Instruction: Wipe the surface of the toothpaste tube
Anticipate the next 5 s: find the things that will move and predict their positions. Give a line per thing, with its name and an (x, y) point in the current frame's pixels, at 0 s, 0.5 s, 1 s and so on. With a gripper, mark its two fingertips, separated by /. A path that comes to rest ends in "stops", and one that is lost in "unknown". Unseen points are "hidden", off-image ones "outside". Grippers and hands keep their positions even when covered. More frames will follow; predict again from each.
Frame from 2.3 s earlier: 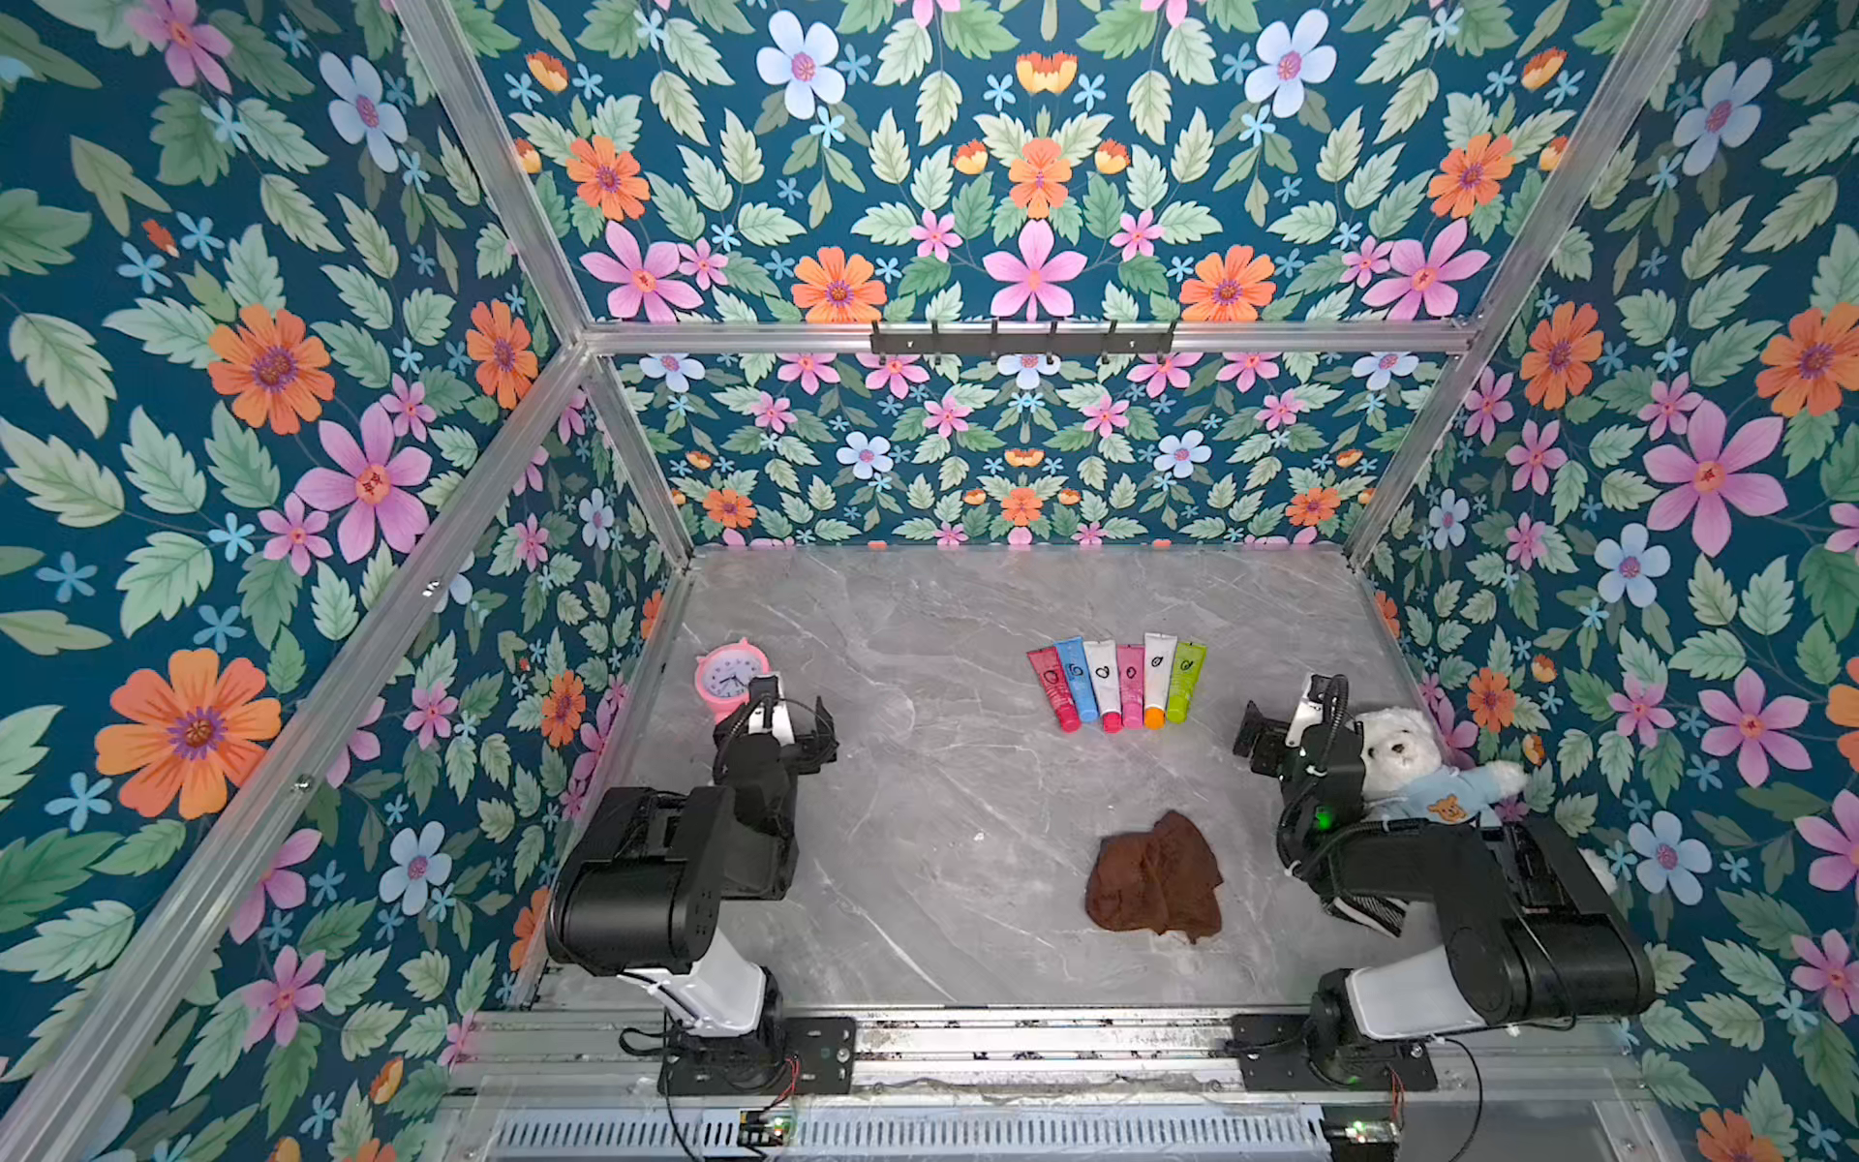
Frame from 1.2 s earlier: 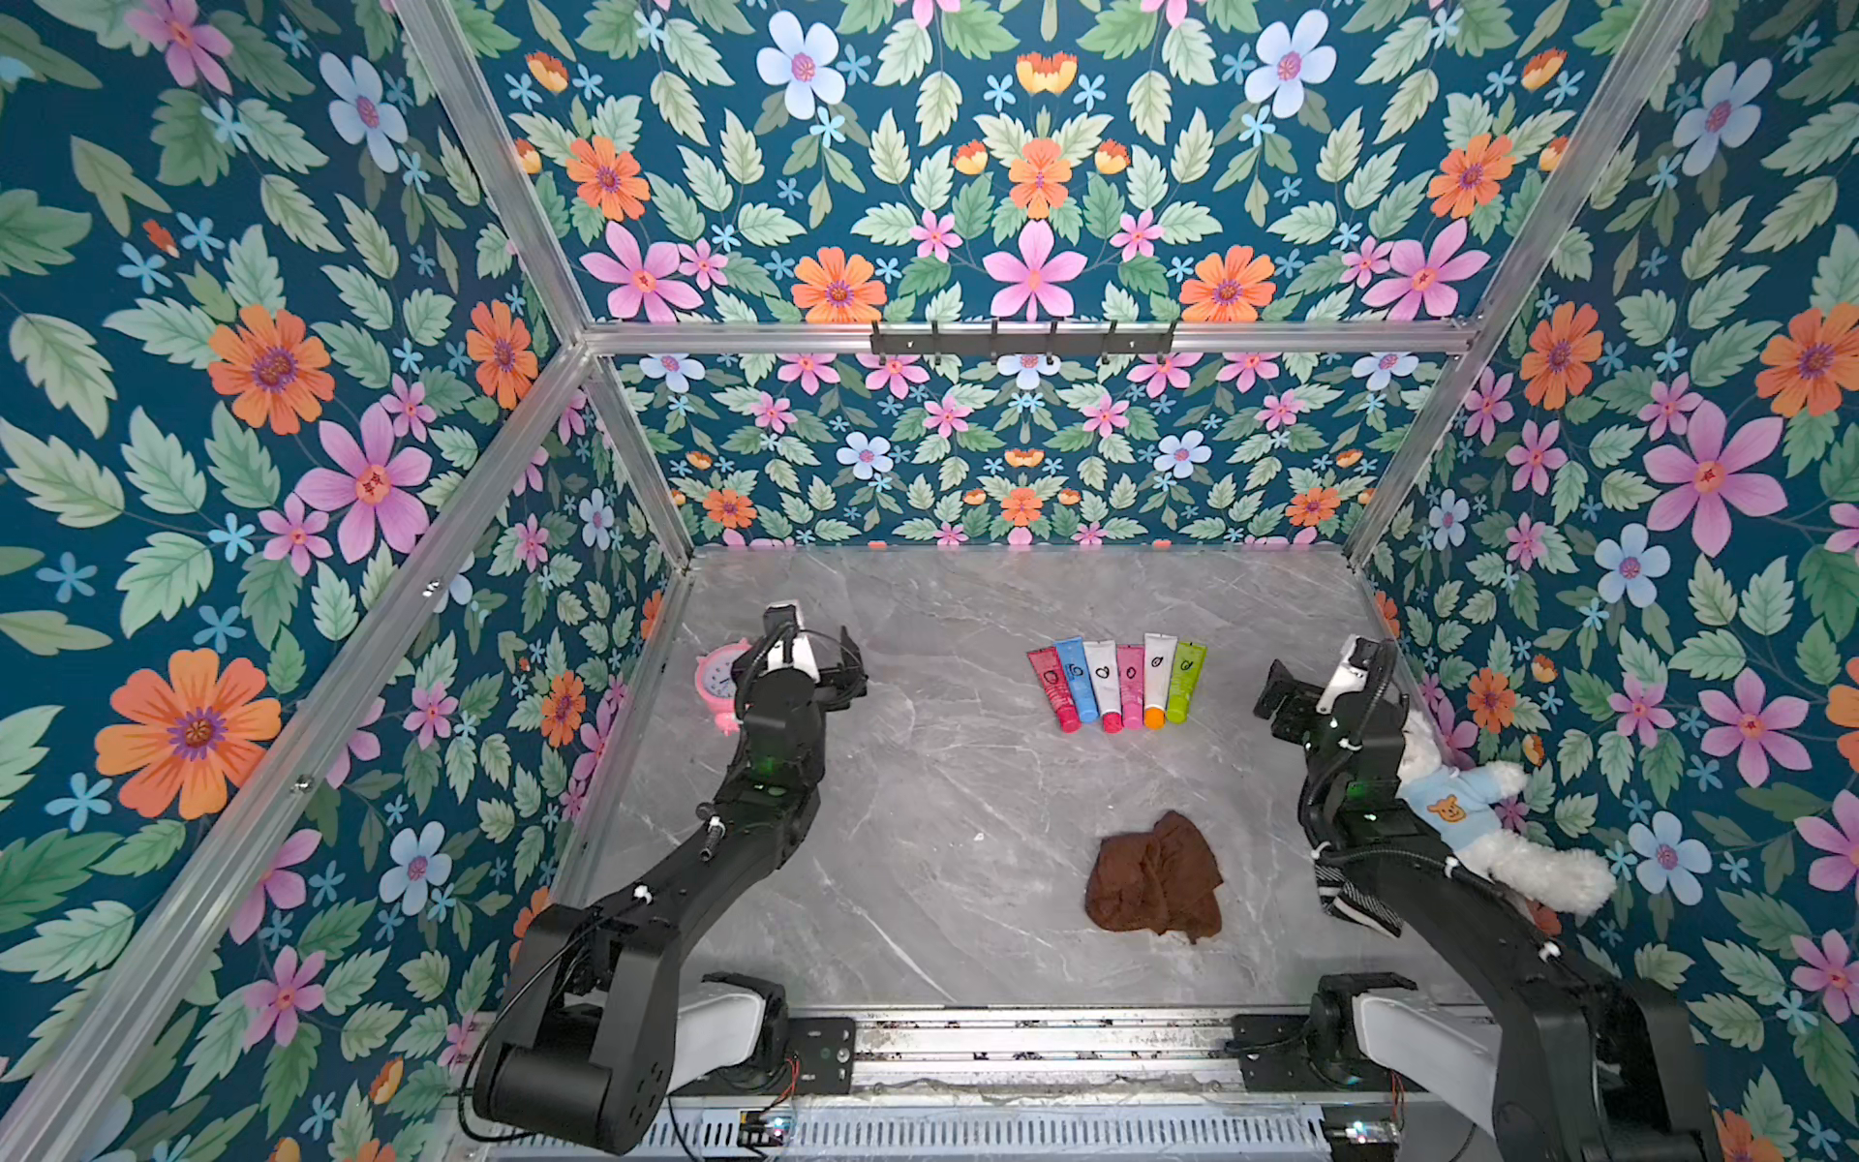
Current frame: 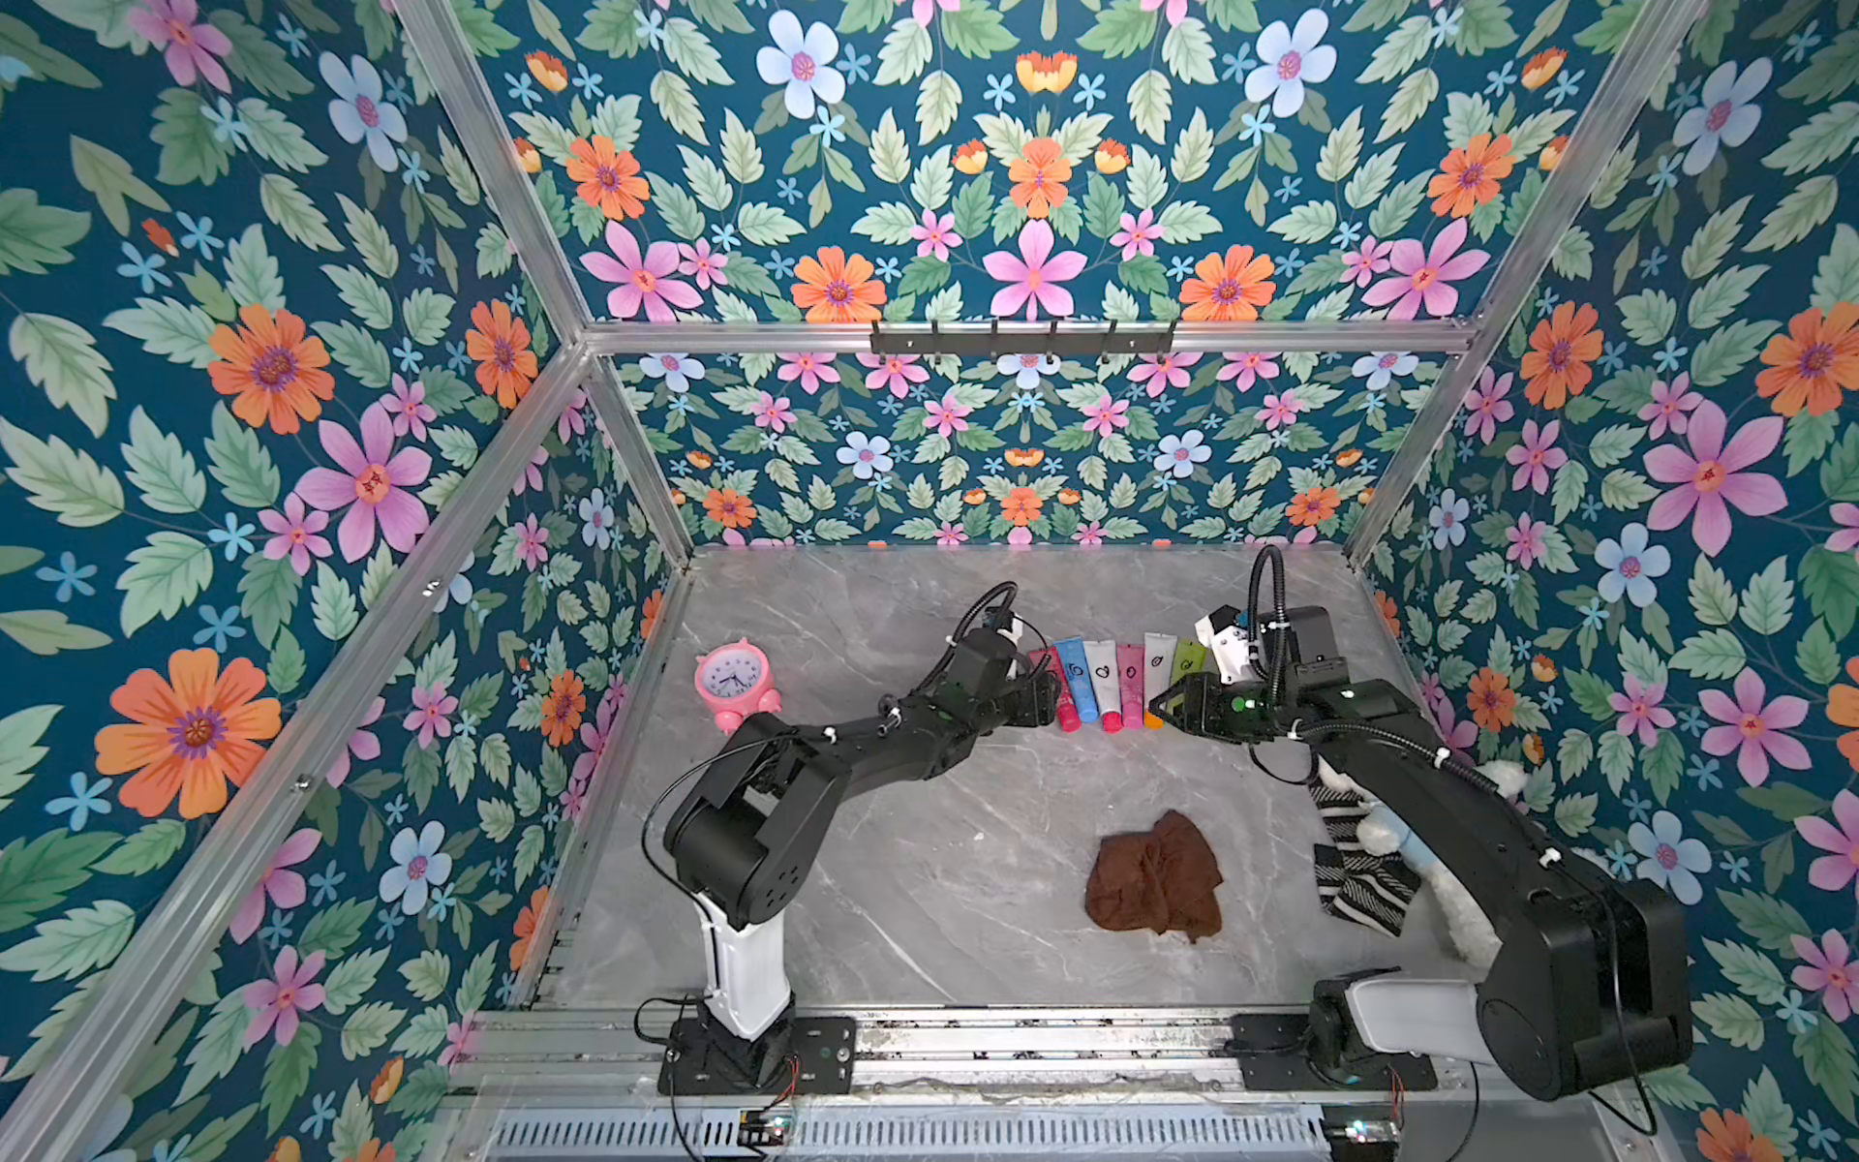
red toothpaste tube: (1054, 688) (1054, 688) (1054, 688) (1053, 688) (1049, 690) (1040, 693) (1019, 726) (995, 793) (1005, 808) stops
robot's left gripper: (1016, 682)/(1058, 683) (1032, 709)/(1074, 708) (1038, 711)/(1078, 711) (1023, 719)/(1042, 721) (1019, 715)/(1062, 722) (1019, 721)/(1034, 723) (984, 743)/(1000, 749) (957, 836)/(973, 845) (969, 837)/(987, 847) (964, 834)/(1004, 856) (981, 829)/(1008, 845)
robot's right gripper: (1153, 705)/(1175, 710) (1171, 749)/(1200, 755) (1179, 753)/(1206, 759) (1180, 757)/(1206, 763) (1178, 758)/(1204, 763) (1175, 758)/(1200, 763) (1166, 770)/(1188, 774) (1139, 864)/(1164, 865) (1109, 841)/(1139, 844) (1095, 842)/(1124, 844) (1089, 852)/(1120, 851)

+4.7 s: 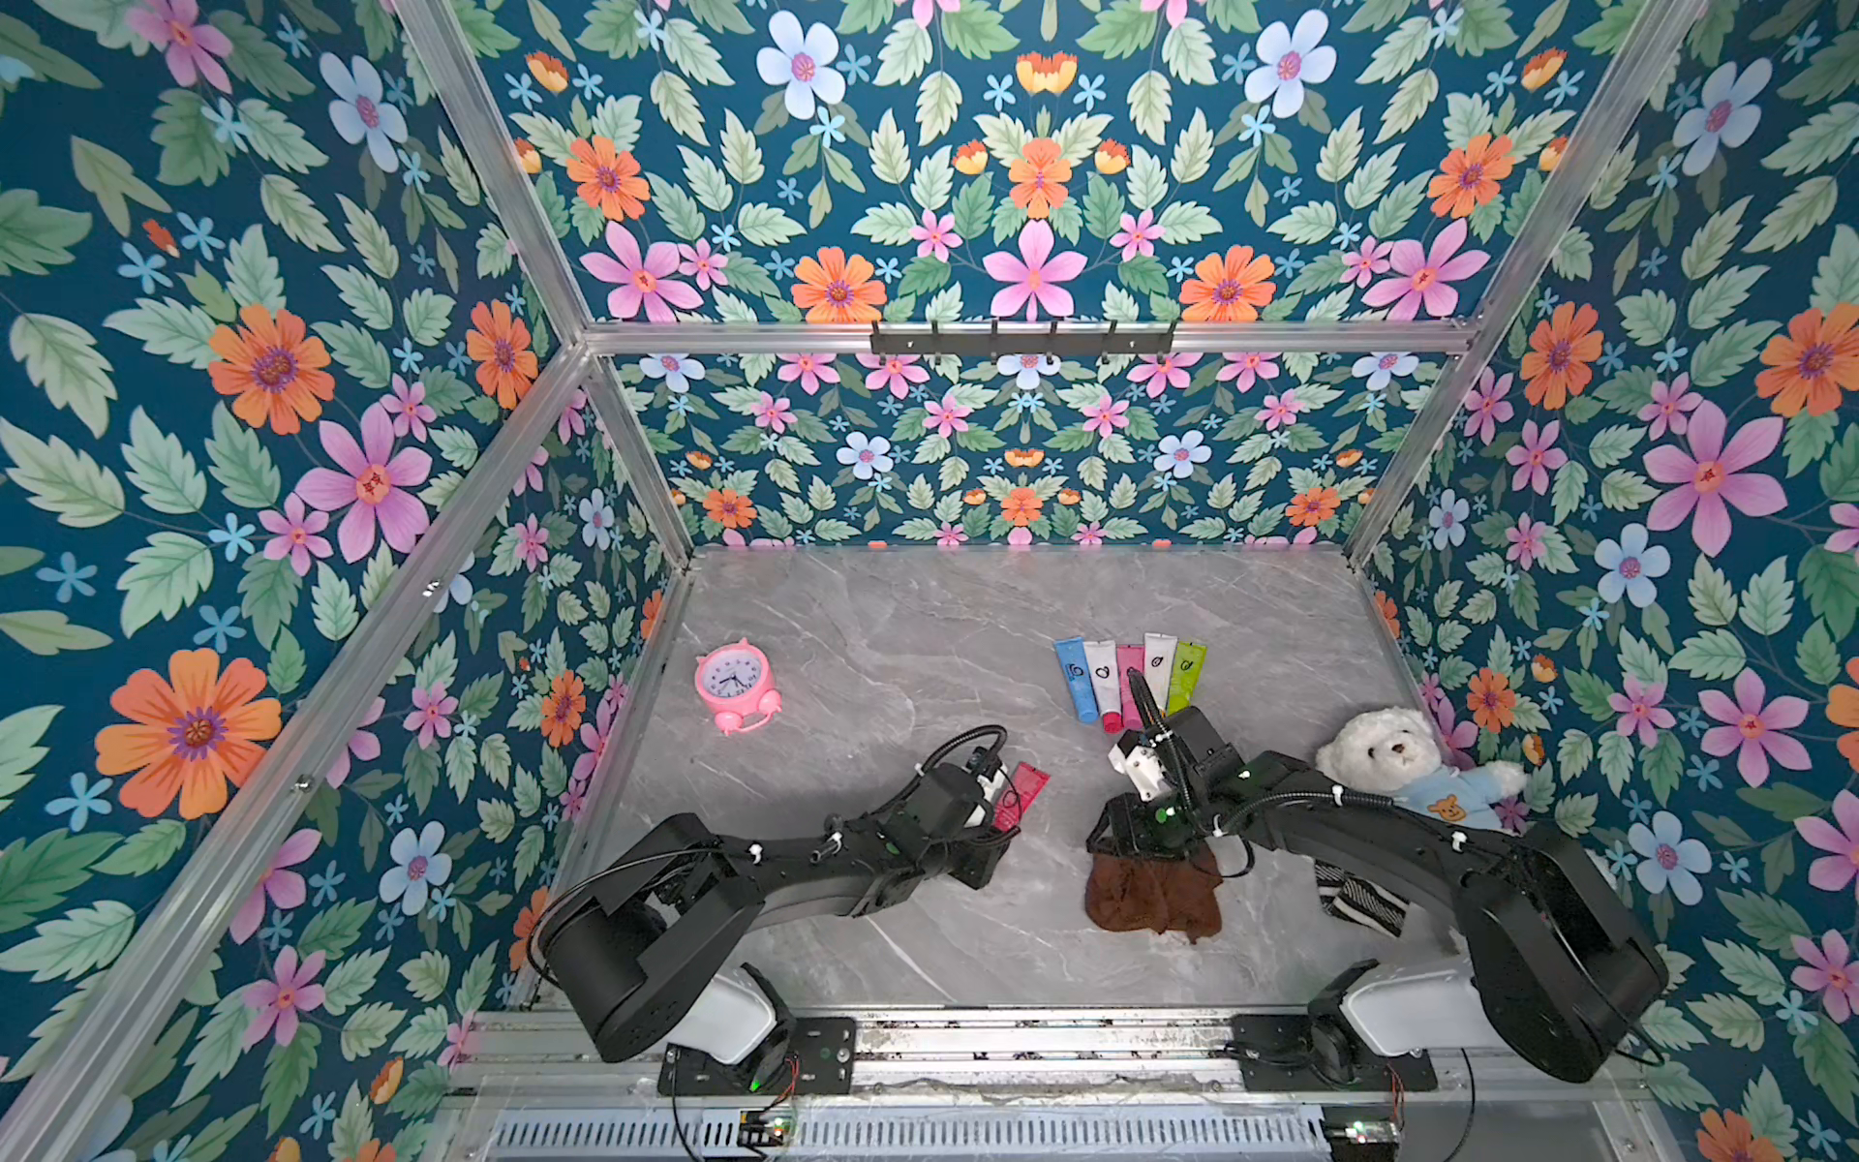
red toothpaste tube: (1011, 808) (1011, 808) (1016, 817) (1024, 830) (1032, 843) stops
brown cloth: (1156, 877) (1154, 879) (1146, 874) (1135, 865) (1124, 858) stops
robot's left gripper: (978, 831)/(1006, 846) (981, 830)/(1008, 845) (989, 840)/(1005, 849) (1001, 862)/(1017, 874) stops
robot's right gripper: (1090, 845)/(1118, 847) (1097, 871)/(1128, 867) (1124, 848)/(1125, 848) (1063, 809)/(1065, 809) (1035, 815)/(1035, 815) (1035, 842)/(1035, 842) (1058, 826)/(1059, 826) (1023, 843)/(1023, 843) (1057, 833)/(1058, 833) (1026, 861)/(1027, 861) (1049, 834)/(1050, 834)

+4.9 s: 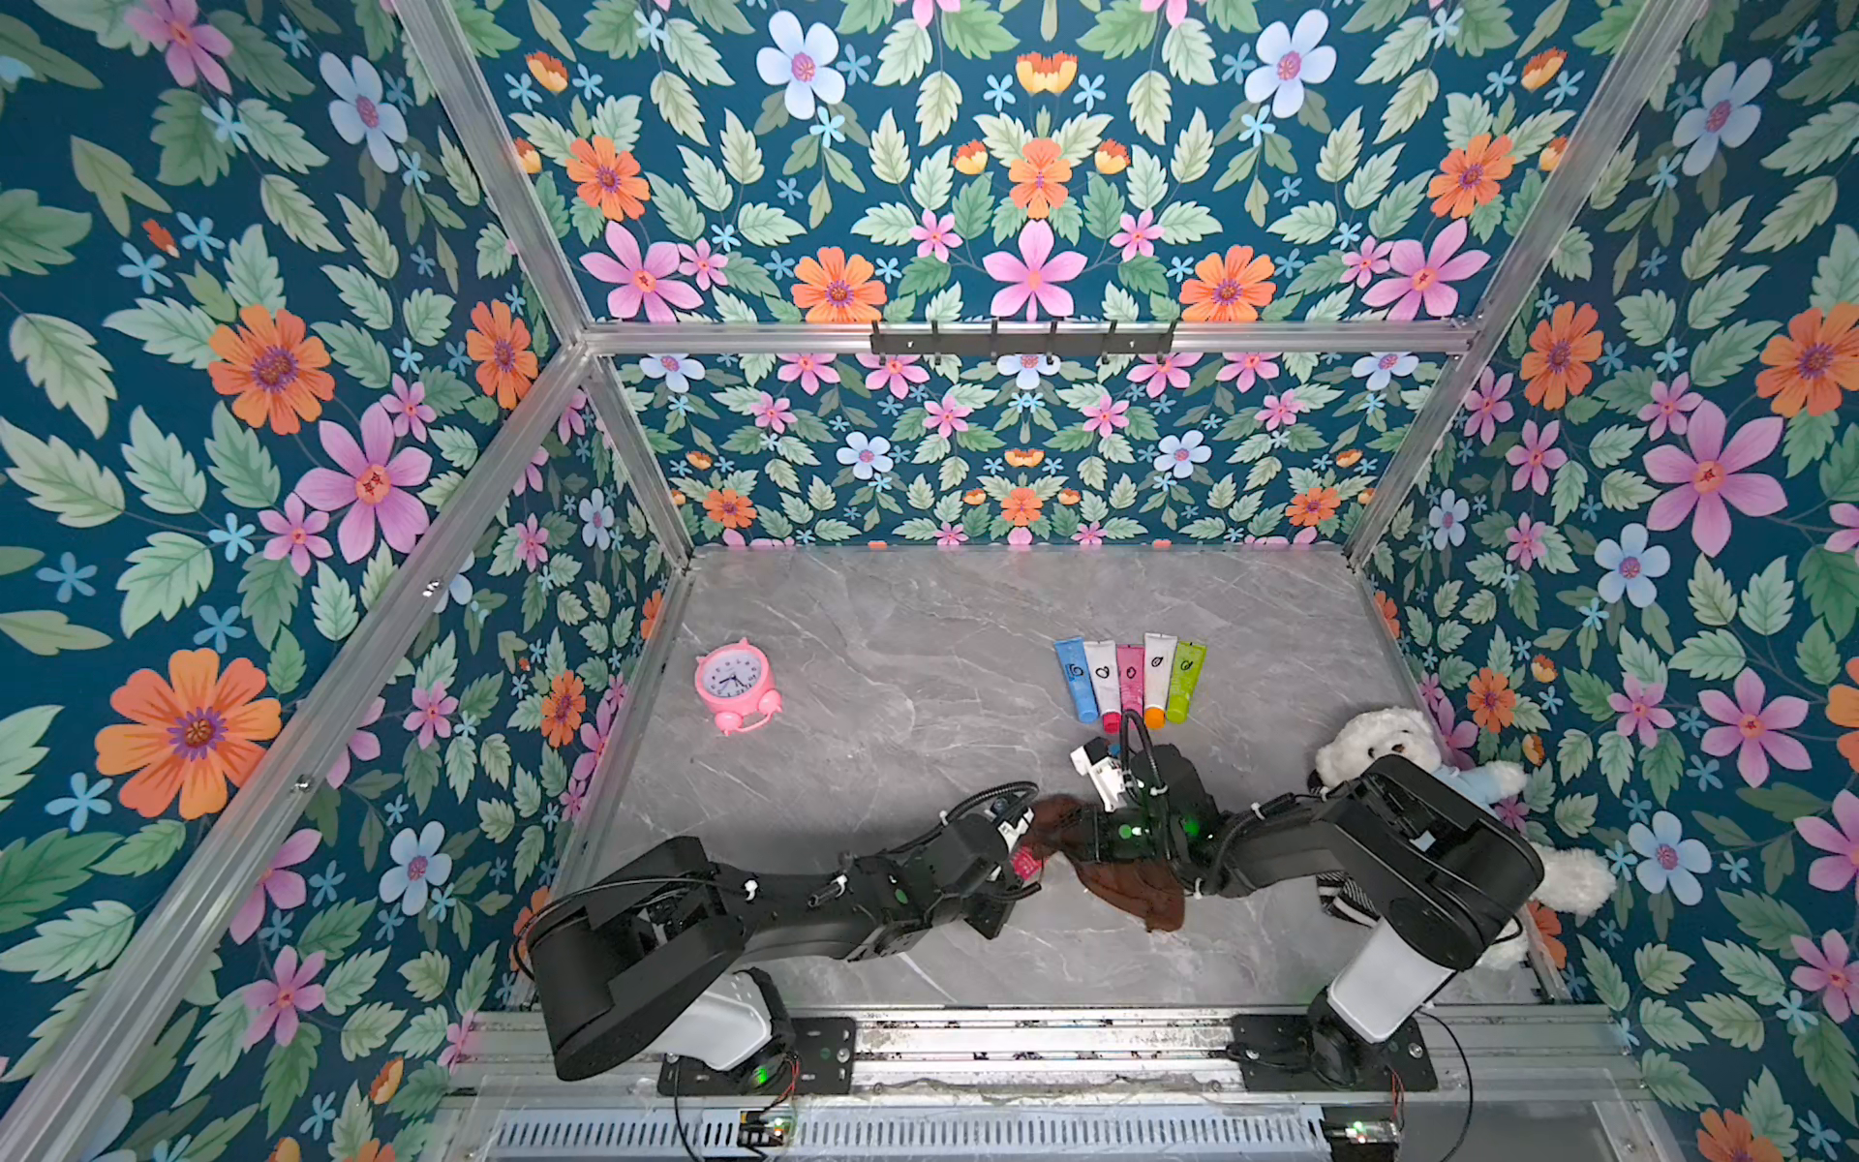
red toothpaste tube: (1034, 851) (1031, 848) (1029, 848) (1028, 848) (1027, 847) (1025, 845) (1020, 836) (1013, 818) (1006, 821) stops
brown cloth: (1115, 863) (1104, 866) (1107, 862) (1109, 860) (1108, 862) (1107, 863) (1117, 864) (1149, 869) stops
robot's left gripper: (1002, 871)/(1016, 882) (1000, 871)/(1015, 881) (999, 871)/(1014, 881) (994, 872)/(1009, 882) (992, 871)/(1008, 882) (989, 872)/(1004, 883) (982, 868)/(998, 878) (970, 848)/(988, 853) (964, 781)/(1007, 784) (974, 830)/(998, 829) (983, 837)/(999, 836)
robot's right gripper: (1049, 837)/(1049, 837) (1021, 861)/(1022, 861) (1042, 835)/(1043, 835) (1026, 853)/(1027, 853) (1040, 841)/(1040, 841) (1030, 847)/(1030, 847) (1062, 850)/(1062, 850) (1125, 859)/(1126, 860) stops

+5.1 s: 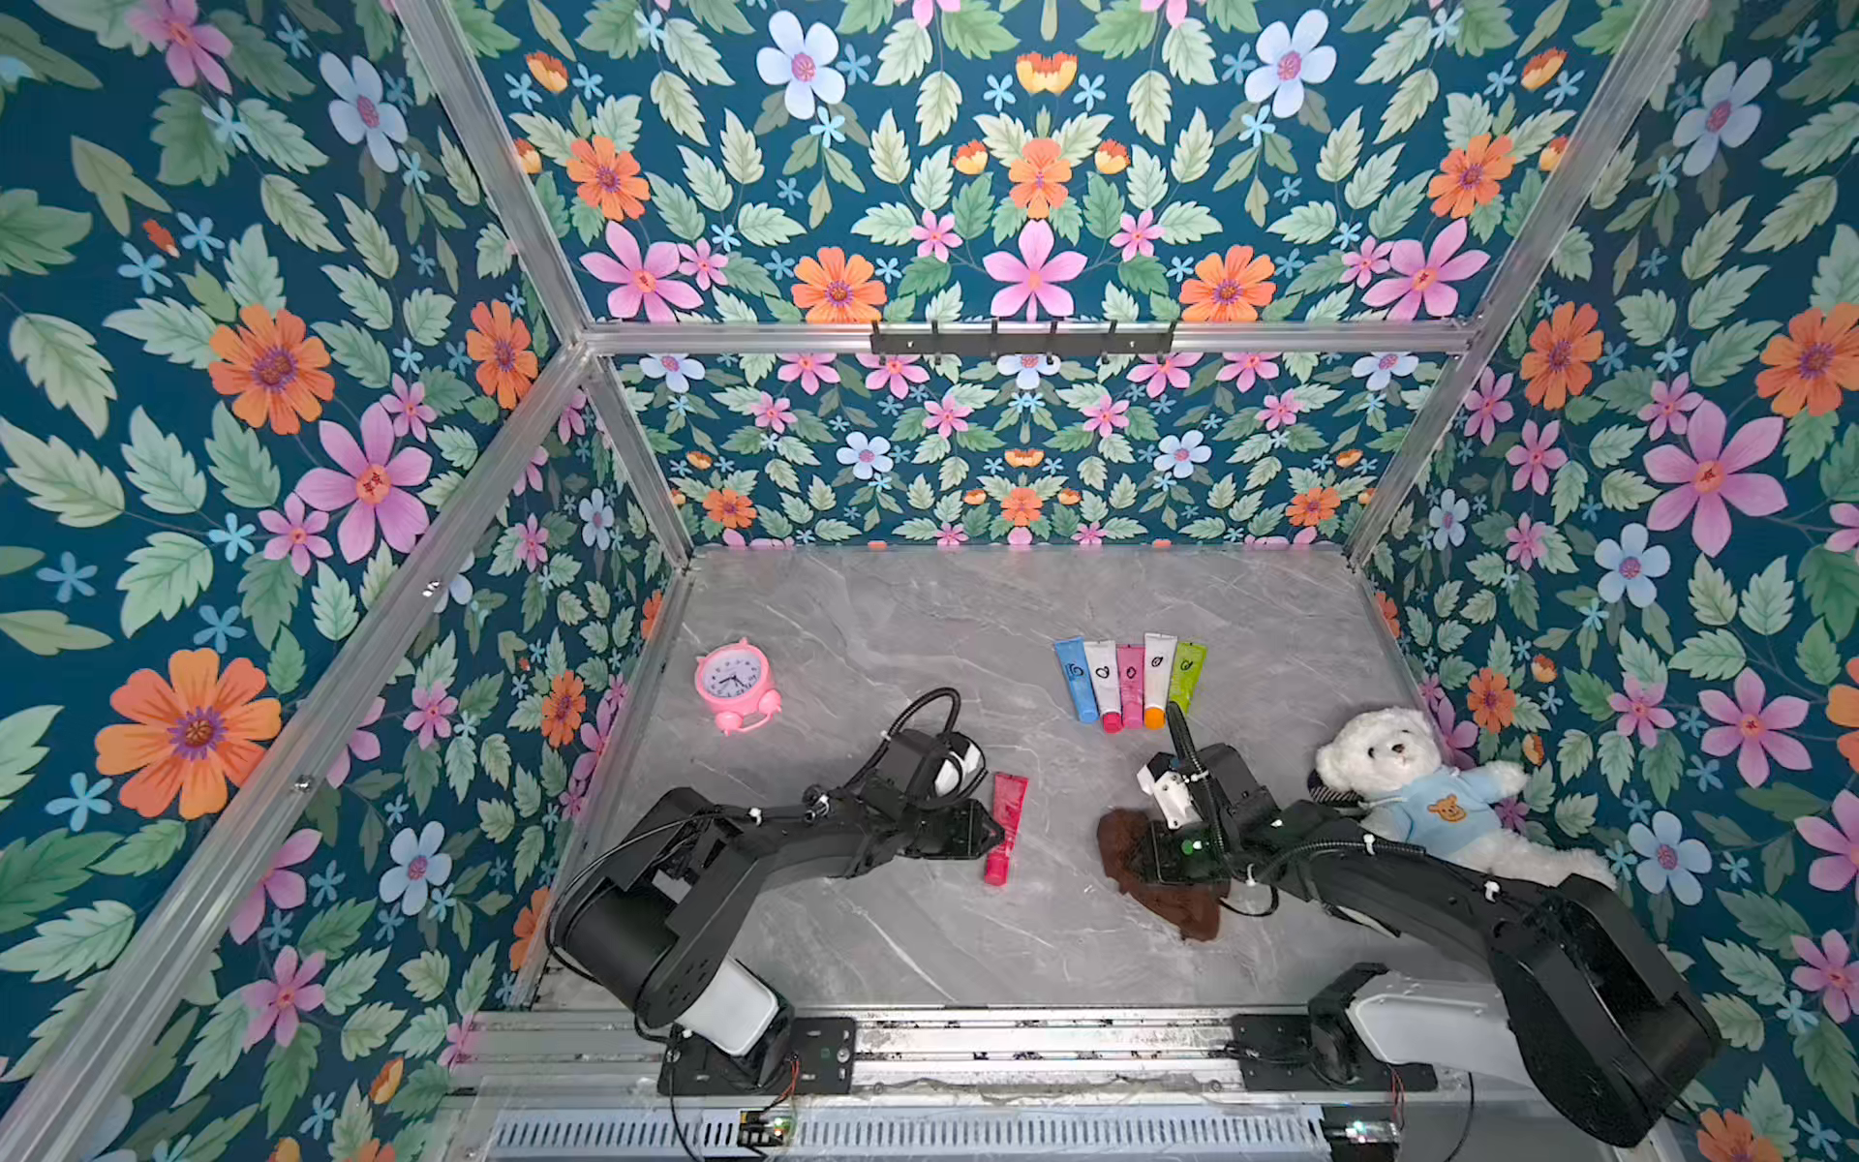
red toothpaste tube: (1002, 828) (1002, 822) (906, 796) (932, 803) (956, 810) hidden hidden (1019, 818) (1051, 843) stops
robot's left gripper: (987, 837)/(1002, 837) (995, 828)/(997, 828) (900, 805)/(902, 805) (906, 804)/(921, 813) (953, 804)/(975, 814) (913, 832)/(965, 839) (925, 851)/(958, 855) (989, 859)/(1004, 869) (1021, 868)/(1036, 881) stops
robot's right gripper: (1125, 864)/(1126, 864) (1123, 864)/(1124, 864) (1124, 863)/(1125, 863) (1127, 867)/(1128, 867) (1126, 866)/(1127, 866) (1124, 865)/(1125, 865) (1114, 854)/(1115, 854) (1110, 822)/(1111, 822) (1080, 809)/(1081, 809) (1064, 848)/(1065, 848) (1090, 811)/(1091, 811)

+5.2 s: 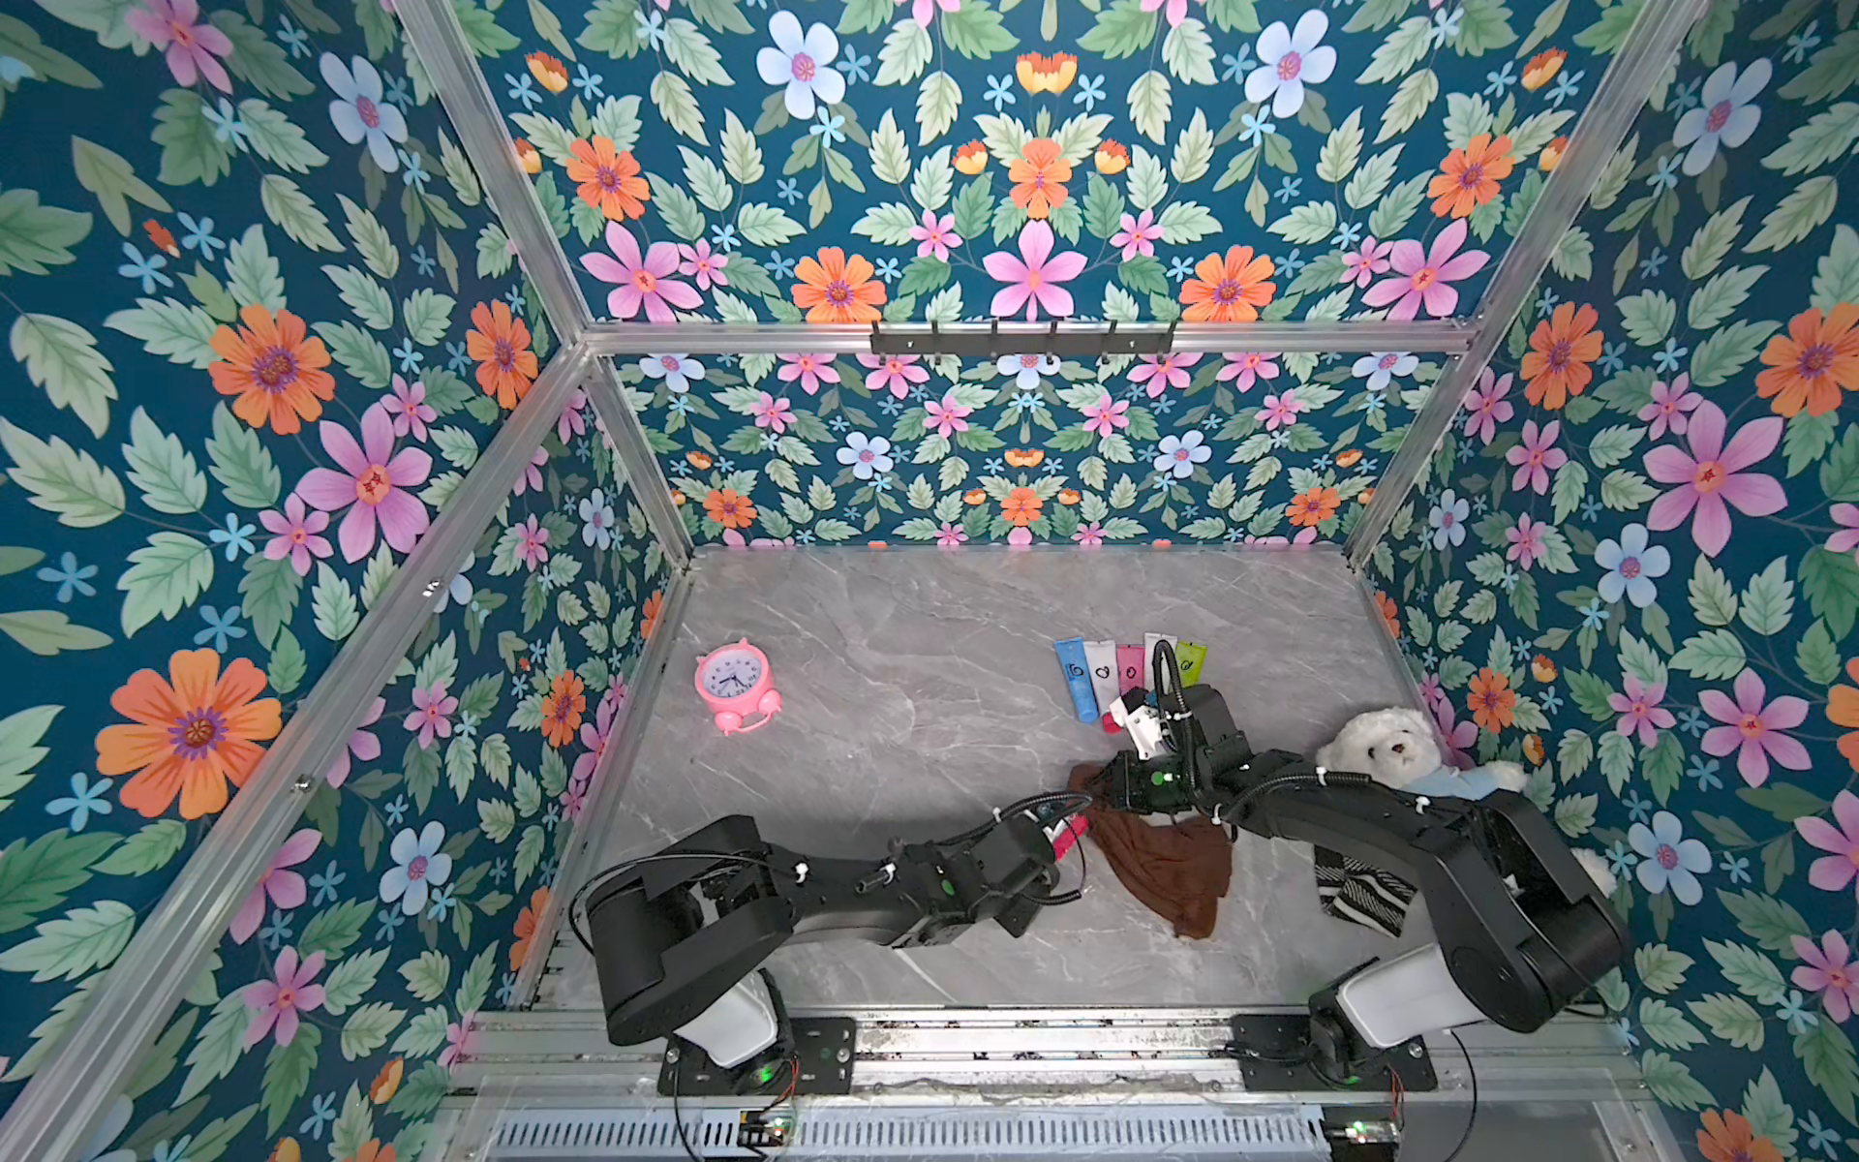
red toothpaste tube: (1057, 845) (1060, 848) hidden hidden (1069, 849) (1069, 851) (1067, 851) (1040, 831) (1011, 808) hidden (841, 690)
robot's left gripper: (1024, 871)/(1038, 884) (1032, 871)/(1046, 885) (1034, 869)/(1049, 882) (1036, 869)/(1050, 882) (1037, 870)/(1052, 882) (1041, 871)/(1056, 884) (1041, 871)/(1055, 884) (1019, 869)/(1034, 881) (935, 775)/(953, 779) (838, 710)/(856, 712) (821, 730)/(838, 731)
robot's right gripper: (1086, 787)/(1087, 787) (1080, 823)/(1081, 823) (1079, 849)/(1079, 849) (1097, 798)/(1097, 798) (1068, 829)/(1069, 830) (1097, 816)/(1098, 817) (1070, 846)/(1071, 846) (1118, 829)/(1119, 829) (1132, 851)/(1133, 851) (1127, 869)/(1127, 870) (1125, 870)/(1126, 870)

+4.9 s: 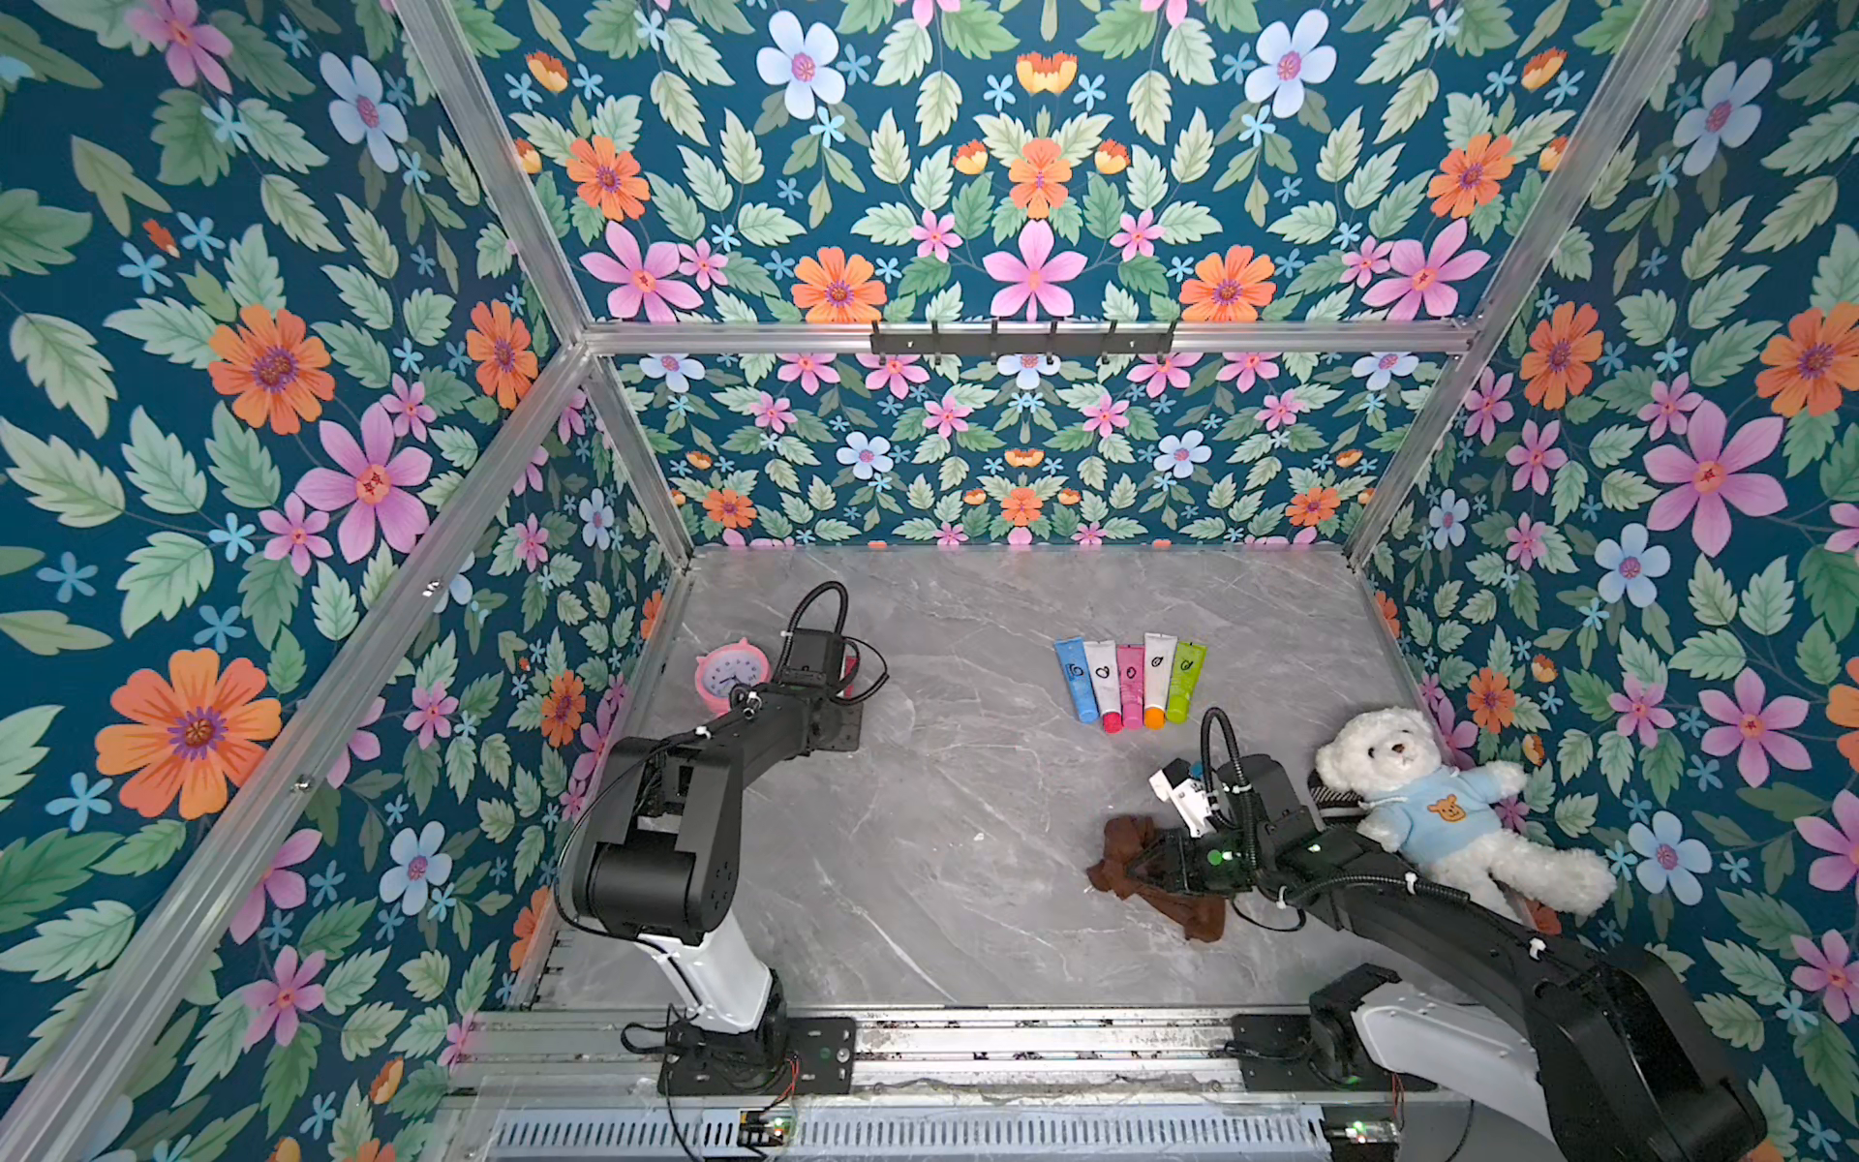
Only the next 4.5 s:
blue toothpaste tube: (1078, 680) (1078, 680) (1078, 680) (1078, 680) hidden hidden hidden hidden (1069, 705) (1052, 803)
robot's left gripper: (822, 725)/(840, 726) (812, 729)/(840, 731) (878, 686)/(926, 684) (1032, 673)/(1078, 672) (1065, 696)/(1110, 698) (1063, 707)/(1096, 710) (1064, 709)/(1081, 711) (1058, 704)/(1079, 707) (1020, 743)/(1036, 746) (998, 872)/(1013, 883)
robot's right gripper: (1125, 870)/(1126, 870) (1126, 868)/(1127, 868) (1133, 871)/(1134, 871) (1138, 868)/(1139, 868) (1139, 867)/(1140, 867) (1140, 867)/(1140, 867) (1140, 867)/(1140, 867) (1140, 867)/(1140, 867) (1142, 862)/(1142, 862) (1118, 809)/(1119, 809)

